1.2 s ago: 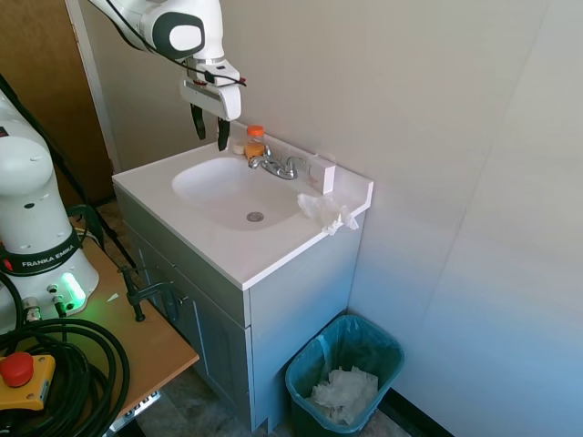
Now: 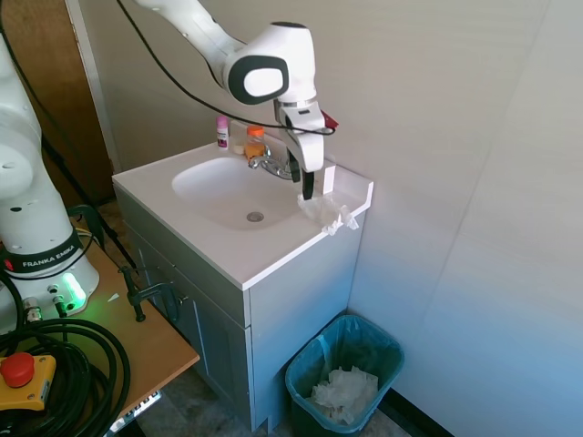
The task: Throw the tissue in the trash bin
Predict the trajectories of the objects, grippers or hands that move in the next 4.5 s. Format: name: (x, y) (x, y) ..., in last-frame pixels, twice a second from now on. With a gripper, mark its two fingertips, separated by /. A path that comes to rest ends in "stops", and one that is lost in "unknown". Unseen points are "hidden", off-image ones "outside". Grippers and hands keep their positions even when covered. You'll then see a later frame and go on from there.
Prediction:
crumpled white tissue: (327, 213) (328, 213) (331, 214) (331, 214) (330, 210) (343, 210) (393, 235) (392, 289) (382, 346) (377, 376)
robot gripper: (296, 182)/(307, 199) (317, 198)/(328, 215) (324, 206)/(333, 223) (325, 208)/(330, 219) (326, 208)/(328, 212) (337, 207)/(339, 210) (385, 233)/(387, 237) (385, 283)/(388, 287) (388, 279)/(392, 290) (390, 277)/(394, 291)

